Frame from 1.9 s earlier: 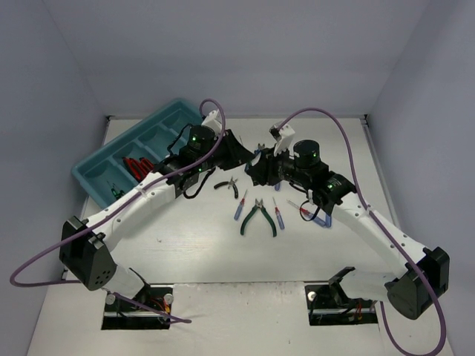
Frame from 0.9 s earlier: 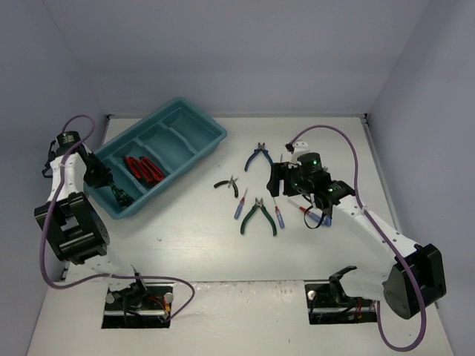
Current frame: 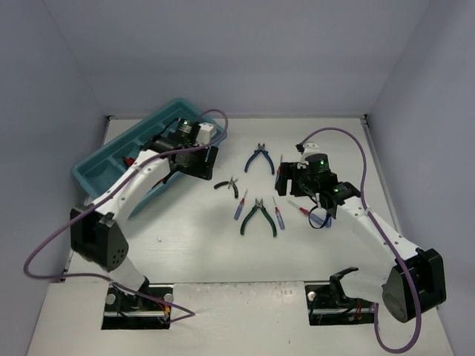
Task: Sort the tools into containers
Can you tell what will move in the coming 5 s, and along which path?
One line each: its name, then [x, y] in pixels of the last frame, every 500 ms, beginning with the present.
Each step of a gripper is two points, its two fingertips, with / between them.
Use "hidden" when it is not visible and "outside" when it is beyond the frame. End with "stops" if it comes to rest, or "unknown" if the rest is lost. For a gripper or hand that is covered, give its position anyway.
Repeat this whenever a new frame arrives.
small black pliers: [229, 186] [225, 179] [217, 163] [209, 146] [176, 138] [165, 140] [167, 148] [169, 154] hidden hidden [169, 154]
bright blue pliers: hidden hidden hidden hidden hidden hidden hidden [319, 179] [319, 178] [316, 175] [277, 156]
robot's left gripper: [192, 172]/[209, 177] [211, 181]/[222, 187] [217, 185]/[220, 187] [207, 165]/[210, 167] [150, 140]/[154, 140] [151, 146]/[155, 146] [150, 147]/[158, 148] [158, 143]/[175, 143] [177, 160]/[198, 162] [179, 160]/[200, 162] [199, 156]/[218, 159]
robot's right gripper: [277, 186]/[297, 184] [277, 188]/[297, 186] [278, 189]/[298, 188] [279, 189]/[299, 188] [279, 189]/[300, 188] [281, 190]/[301, 189] [282, 190]/[303, 189] [313, 176]/[333, 183] [321, 179]/[334, 183] [322, 179]/[326, 180] [291, 157]/[294, 157]

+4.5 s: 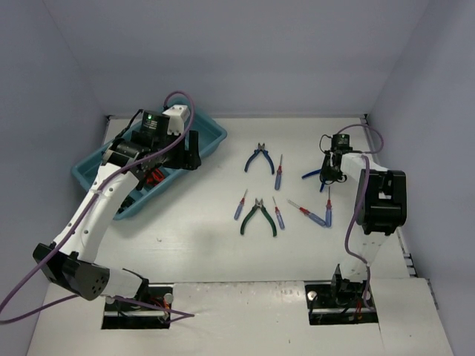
bright blue pliers: [318, 177] [280, 157] [260, 154] [254, 156] [253, 156] [204, 138] [174, 143] [169, 150] hidden hidden hidden
green-handled cutters: [258, 217] [258, 217] [258, 217] [258, 217] [258, 217] [258, 217] [258, 217] [258, 217] [258, 217] [258, 217] [260, 200]
robot's left gripper: [178, 160]/[199, 162] [197, 157]/[216, 160] [230, 158]/[246, 160] [239, 161]/[252, 163] [247, 162]/[249, 162] [203, 142]/[206, 141] [168, 147]/[171, 145] [159, 153]/[173, 146] [170, 150]/[189, 147] [183, 176]/[203, 176] [203, 186]/[221, 189]
robot's right gripper: [323, 179]/[326, 180] [294, 159]/[298, 159] [260, 155]/[263, 153] [257, 157]/[260, 155] [256, 155]/[259, 153] [267, 162]/[286, 155] [277, 172]/[298, 166] [277, 178]/[297, 173] [266, 212]/[280, 208] [262, 222]/[272, 219] [270, 208]/[274, 207]

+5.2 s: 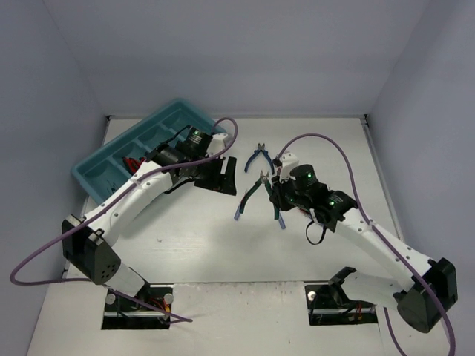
green-handled cutters: [261, 193] [259, 191] [242, 180] [202, 154] [172, 146] [165, 148] [166, 151] [166, 151] hidden hidden hidden
dark blue-handled cutters: [260, 158] [260, 158] [260, 158] [260, 158] [260, 158] [260, 158] [260, 158] [260, 158] [260, 158] [255, 158] [239, 155]
robot's left gripper: [217, 189]/[235, 193] [239, 192]/[253, 196] [249, 195]/[252, 196] [220, 170]/[224, 169] [156, 144]/[160, 142] [161, 152]/[165, 150] [151, 150]/[167, 143] [145, 145]/[166, 141] [164, 173]/[184, 171] [178, 178]/[199, 178] [200, 170]/[219, 170]
robot's right gripper: [270, 198]/[274, 197] [267, 196]/[271, 193] [266, 194]/[269, 192] [256, 190]/[277, 178] [261, 186]/[283, 175] [261, 184]/[283, 175] [264, 160]/[286, 154] [269, 162]/[282, 158] [263, 165]/[275, 161] [265, 165]/[268, 164] [245, 155]/[248, 153]

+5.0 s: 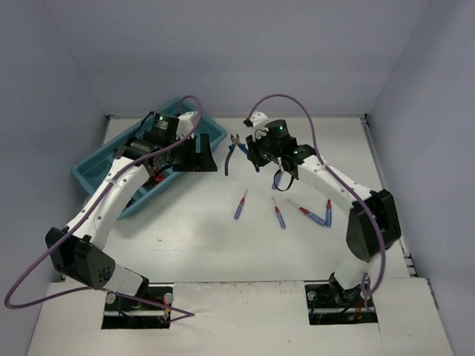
dark blue-handled cutters: [240, 154] [236, 159] [236, 159] [211, 153] [170, 145] [172, 151] stops
small blue-red screwdriver: [240, 206] [240, 206] [240, 206] [240, 206] [240, 206] [240, 206] [240, 206] [241, 207] [235, 194] [212, 141] hidden
robot's left gripper: [198, 170]/[216, 169] [213, 169]/[230, 168] [228, 171]/[232, 170] [194, 161]/[198, 159] [165, 154]/[169, 152] [158, 160]/[174, 151] [186, 156]/[207, 157] [228, 201]/[245, 207] [238, 211]/[241, 212] [225, 158]/[228, 158] [199, 145]/[210, 137]
robot's right gripper: [249, 157]/[251, 156] [243, 161]/[246, 159] [244, 159]/[247, 157] [250, 164]/[270, 153] [271, 172]/[293, 163] [273, 174]/[296, 166] [282, 169]/[306, 164] [293, 175]/[317, 173] [297, 177]/[322, 175] stops

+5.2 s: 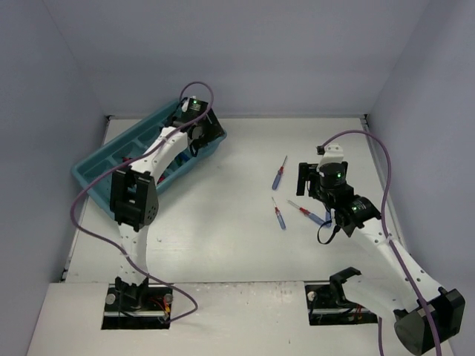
small blue-red screwdriver: [278, 214] [278, 214] [278, 214] [251, 181] [222, 145] [200, 128] [197, 138] hidden hidden hidden [196, 138]
large blue-red screwdriver: [308, 214] [308, 214] [308, 214] [308, 214] [308, 214] [308, 214] [308, 214] [308, 214] [303, 216] [289, 201] [279, 178]
robot's left gripper: [210, 145]/[225, 137] [264, 203]/[282, 202] [269, 212]/[280, 211] [268, 216]/[272, 216] [227, 139]/[230, 138] [190, 135]/[204, 128] [186, 126]/[209, 124] [190, 164]/[213, 167] [191, 167]/[214, 171] [218, 176]/[239, 183] [261, 190]/[280, 197]
robot's right gripper: [300, 180]/[326, 180] [316, 174]/[343, 177] [320, 177]/[348, 181] [320, 178]/[348, 182] [310, 180]/[338, 182] [297, 178]/[323, 178] [287, 180]/[307, 181] [291, 204]/[310, 207] [297, 210]/[306, 212] [286, 195]/[290, 196] [276, 168]/[279, 169]

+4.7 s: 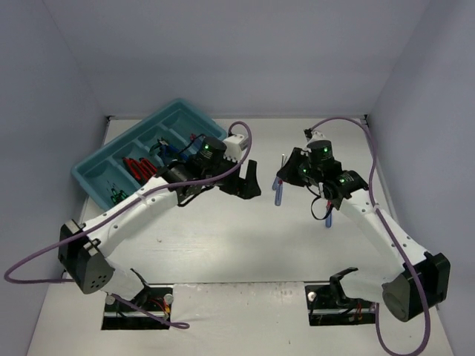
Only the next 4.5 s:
large blue-red screwdriver: [280, 182] [277, 174] [262, 166] [212, 134] [196, 131] [189, 134] stops
large blue-red screwdriver: [329, 209] [329, 209] [329, 209] [329, 209] [329, 209] [329, 209] [324, 206] [308, 197] [292, 171] [285, 158]
robot's left gripper: [241, 184]/[260, 192] [271, 191]/[284, 196] [270, 190]/[275, 191] [208, 145]/[213, 143] [189, 141]/[206, 132] [192, 135]/[216, 131] [219, 199]/[242, 207] [231, 197]/[254, 206] [259, 188]/[280, 193] [268, 179]/[284, 183]
robot's right gripper: [278, 174]/[281, 174] [274, 166]/[277, 168] [276, 159]/[294, 167] [317, 172]/[340, 182] [322, 194]/[346, 204] [316, 207]/[336, 214] [318, 208]/[328, 211] [303, 201]/[308, 202] [285, 164]/[288, 166] [279, 164]/[282, 166]

